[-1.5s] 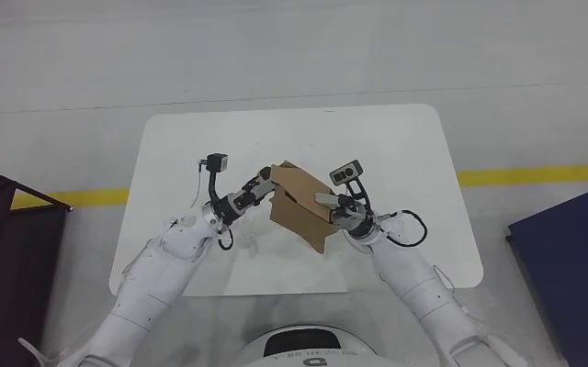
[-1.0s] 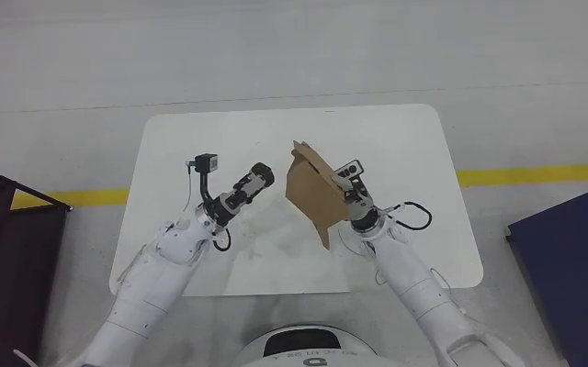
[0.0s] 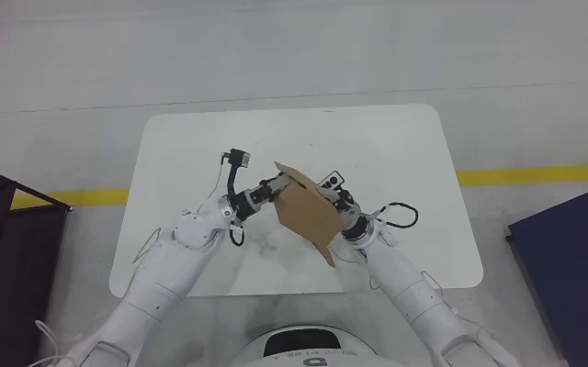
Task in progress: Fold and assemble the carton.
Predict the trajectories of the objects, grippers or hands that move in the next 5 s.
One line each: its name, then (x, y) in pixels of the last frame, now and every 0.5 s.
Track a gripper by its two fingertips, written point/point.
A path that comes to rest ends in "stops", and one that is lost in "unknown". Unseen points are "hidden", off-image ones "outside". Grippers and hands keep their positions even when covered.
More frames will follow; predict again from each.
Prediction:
left gripper: (290, 178)/(292, 182) (286, 180)/(285, 175) (282, 181)/(277, 168) (277, 183)/(270, 161) (295, 183)/(280, 166) (300, 187)/(280, 168) (297, 185)/(276, 167) (295, 182)/(276, 168) (284, 176)/(272, 163) (307, 181)/(283, 163) (315, 183)/(287, 164)
right gripper: (317, 188)/(314, 194) (319, 187)/(316, 192) (322, 185)/(319, 191) (324, 183)/(321, 189) (326, 188)/(322, 194) stops

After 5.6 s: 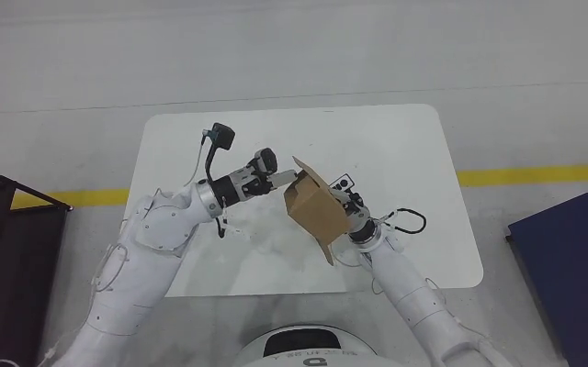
brown cardboard carton: (318, 207) (322, 204) (318, 209) (312, 211) (308, 214) (308, 216) (307, 217) (306, 219) (308, 222) (309, 225) (311, 226)
left gripper: (297, 173)/(271, 157) (260, 145)/(274, 174) (233, 119)/(276, 177) (246, 121)/(285, 180) (266, 127)/(294, 186) (285, 144)/(300, 188) (293, 161)/(298, 186) (286, 158)/(292, 193) (283, 153)/(288, 199) (281, 149)/(285, 205) (288, 151)/(290, 204)
right gripper: (329, 189)/(325, 195) (334, 185)/(331, 191) (328, 191)/(324, 196) (322, 193)/(319, 198) (317, 197)/(315, 202) (317, 199)/(315, 204) (315, 201)/(313, 207) (314, 205)/(312, 210) (314, 208)/(312, 213) stops

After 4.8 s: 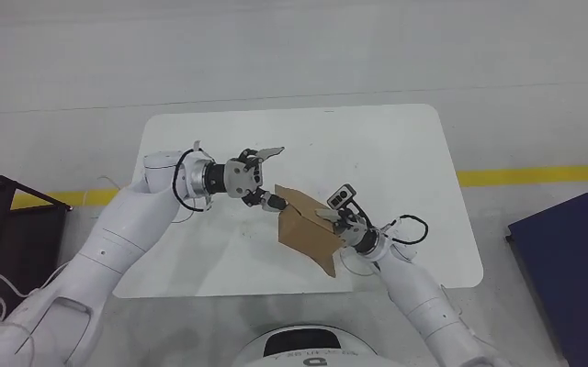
brown cardboard carton: (311, 226) (312, 226) (312, 225) (315, 224) (319, 217) (322, 215) (328, 213) (338, 209) (344, 206) stops
left gripper: (284, 148)/(288, 205) (294, 155)/(293, 204) (301, 182)/(295, 205) (295, 193)/(294, 207) (297, 192)/(292, 219) (302, 194)/(293, 225) (311, 196)/(297, 230) (323, 198)/(307, 230) (332, 198)/(316, 227) (335, 194)/(315, 231) (303, 156)/(293, 215)
right gripper: (316, 211)/(314, 217) (318, 211)/(316, 217) (318, 209)/(316, 215) (321, 206)/(319, 211) (328, 199)/(325, 205) (332, 196)/(329, 201) (339, 192)/(335, 198) (349, 188)/(345, 193) (355, 184)/(350, 190) stops

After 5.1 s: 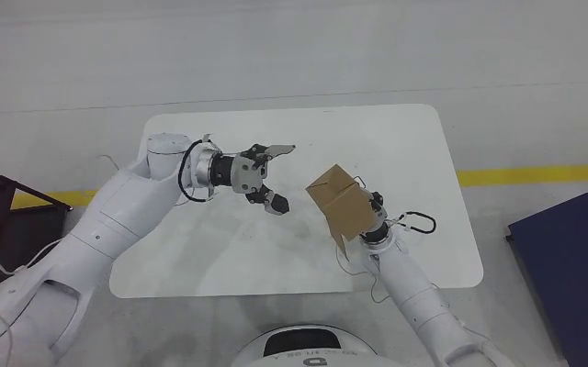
brown cardboard carton: (343, 205) (322, 195) (311, 203) (300, 210) (290, 217) (284, 224) (278, 229) stops
left gripper: (295, 147)/(288, 210) (216, 138)/(243, 195) (206, 148)/(237, 203) (197, 159)/(231, 210) (195, 169)/(228, 217) (223, 181)/(240, 224) (245, 190)/(248, 228) (237, 184)/(245, 223) (229, 176)/(241, 216) (223, 172)/(238, 212) (223, 172)/(238, 212)
right gripper: (355, 184)/(350, 190) (332, 173)/(328, 180) (316, 169)/(322, 187) (301, 166)/(316, 194) (296, 163)/(313, 201) (336, 168)/(327, 209) (357, 178)/(332, 222) (315, 203)/(308, 243) (310, 198)/(307, 221) (316, 194)/(321, 209) (291, 228)/(315, 198)

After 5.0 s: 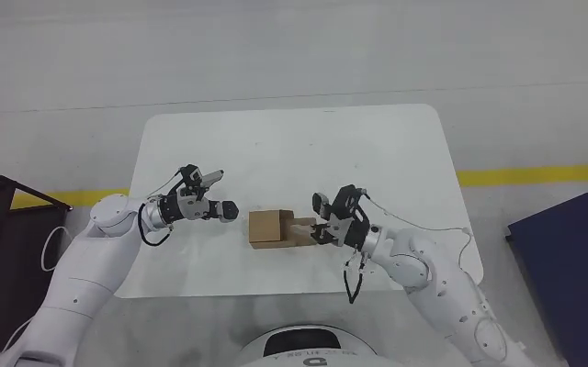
brown cardboard carton: (278, 229) (278, 229) (278, 229) (304, 217) (330, 206) (356, 194) (367, 208) (354, 198) stops
right gripper: (291, 228)/(315, 198) (287, 236)/(302, 227) (286, 235)/(290, 238) (308, 224)/(312, 228) (331, 213)/(334, 218) (354, 203)/(356, 208) (366, 216)/(369, 220) (363, 199)/(367, 198) (335, 186)/(350, 138) (341, 191)/(356, 161) (347, 196)/(362, 184)

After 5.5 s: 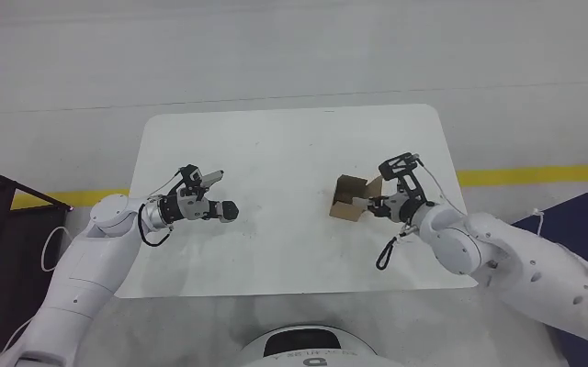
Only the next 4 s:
brown cardboard carton: (352, 198) (349, 198) (316, 216) (313, 200) (313, 200) (312, 198) (311, 195) (311, 195) (307, 199)
right gripper: (353, 201)/(368, 207) (349, 204)/(364, 206) (339, 205)/(341, 201) (327, 187)/(338, 174) (328, 202)/(342, 197) (327, 208)/(339, 206) (323, 207)/(331, 206) (310, 201)/(323, 206) (312, 205)/(318, 207)

